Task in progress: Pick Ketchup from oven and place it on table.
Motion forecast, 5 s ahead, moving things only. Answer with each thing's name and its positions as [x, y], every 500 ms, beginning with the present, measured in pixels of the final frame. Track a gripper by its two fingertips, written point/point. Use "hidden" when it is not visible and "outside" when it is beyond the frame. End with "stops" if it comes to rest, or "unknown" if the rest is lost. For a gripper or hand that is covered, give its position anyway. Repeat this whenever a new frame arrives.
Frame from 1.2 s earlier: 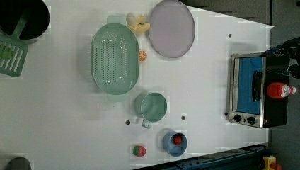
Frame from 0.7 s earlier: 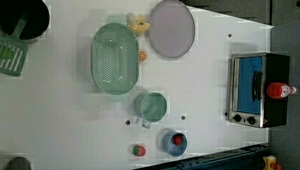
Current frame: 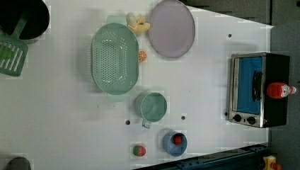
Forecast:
red ketchup bottle: [280, 90] [280, 90] [281, 92] [282, 86] [283, 74] [284, 62] [263, 64] [225, 75] [199, 82] [195, 83] [195, 82]
black robot gripper: outside [289, 81]/[288, 97] [285, 82]/[285, 100] [280, 76]/[285, 96] [277, 66]/[288, 85] [273, 55]/[291, 75] [251, 58]/[270, 76] [214, 71]/[230, 85] [190, 79]/[203, 91] [208, 64]/[219, 80] [248, 48]/[257, 69]

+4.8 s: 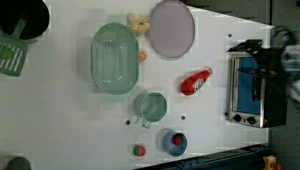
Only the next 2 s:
black robot gripper: [227, 51]/[237, 69] [277, 44]/[285, 68] [271, 54]/[281, 77] stops

